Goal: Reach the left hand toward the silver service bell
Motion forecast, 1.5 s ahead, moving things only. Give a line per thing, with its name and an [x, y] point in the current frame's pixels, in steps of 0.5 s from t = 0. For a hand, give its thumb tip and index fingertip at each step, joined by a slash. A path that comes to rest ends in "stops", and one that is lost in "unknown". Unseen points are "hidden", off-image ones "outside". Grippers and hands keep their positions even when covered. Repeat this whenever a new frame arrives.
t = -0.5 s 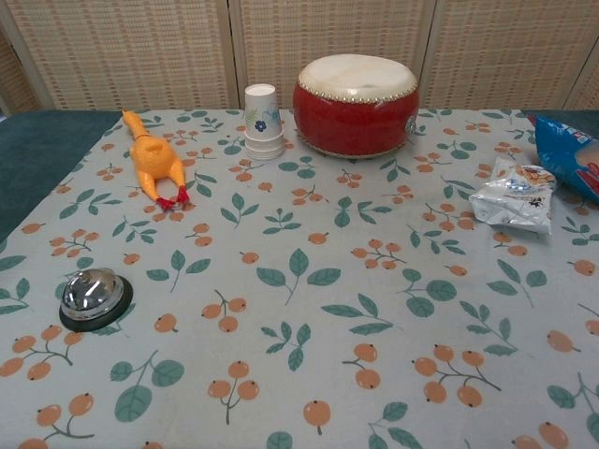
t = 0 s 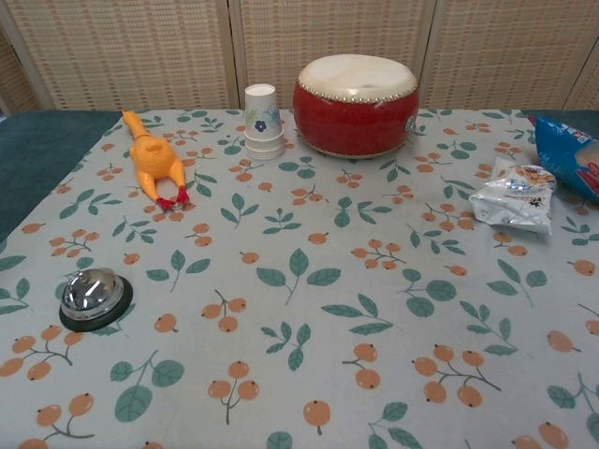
left robot hand: outside [0, 232]/[73, 177] [66, 272]/[140, 227] [83, 293]/[151, 252]

